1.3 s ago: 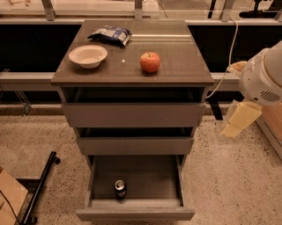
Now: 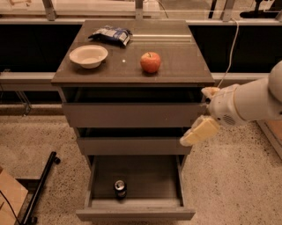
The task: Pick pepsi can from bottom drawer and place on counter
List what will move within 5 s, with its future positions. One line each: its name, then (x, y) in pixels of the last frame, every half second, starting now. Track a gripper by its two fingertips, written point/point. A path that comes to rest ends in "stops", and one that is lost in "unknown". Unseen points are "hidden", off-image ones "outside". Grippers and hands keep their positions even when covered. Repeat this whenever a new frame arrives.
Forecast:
robot gripper: (182, 142)/(202, 91) (174, 147)/(192, 99) (166, 152)/(182, 107) (164, 156)/(181, 112) (160, 164)/(178, 122) (159, 169)/(175, 131) (155, 173)/(170, 138) (150, 177)/(164, 142) (145, 183)/(157, 151) (142, 185)/(154, 156) (137, 188)/(150, 158)

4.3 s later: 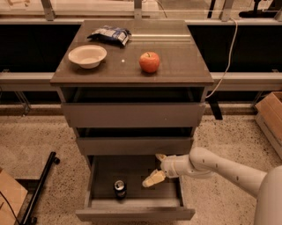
dark blue pepsi can: (120, 189) (120, 189) (120, 189) (120, 189) (120, 189) (120, 189) (120, 189) (120, 189) (122, 187) (127, 186) (135, 183)
robot gripper: (144, 185)/(156, 155) (139, 187)/(152, 157) (133, 189)/(147, 160) (128, 191)/(141, 163) (121, 193)/(133, 168) (115, 196)/(126, 172) (111, 199)/(121, 177) (114, 194)/(120, 180) (117, 190)/(121, 180) (122, 187)/(126, 177) (130, 186)/(135, 175)

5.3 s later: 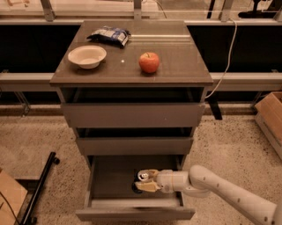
dark blue pepsi can: (141, 181) (155, 163) (170, 145) (180, 132) (182, 128) (183, 125) (184, 118) (179, 87) (174, 56) (176, 51) (178, 46)
robot gripper: (136, 185)/(140, 173) (150, 166)/(155, 153) (165, 147)/(170, 134) (175, 134)/(180, 120) (176, 131)/(181, 117) (178, 127)/(182, 113) (177, 122)/(182, 106) (171, 93)/(178, 72) (166, 64)/(173, 39) (168, 58)/(176, 34) (170, 53)/(178, 29)

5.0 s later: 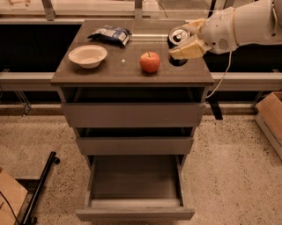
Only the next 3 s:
dark blue pepsi can: (178, 46) (191, 42) (198, 45) (193, 50) (189, 53) (185, 53) (182, 55)
robot gripper: (170, 53)/(178, 29) (183, 46)/(190, 26) (189, 47)/(198, 30) (185, 51)/(194, 36) (182, 53)/(191, 39) (178, 53)/(187, 40) (175, 55)/(185, 40)

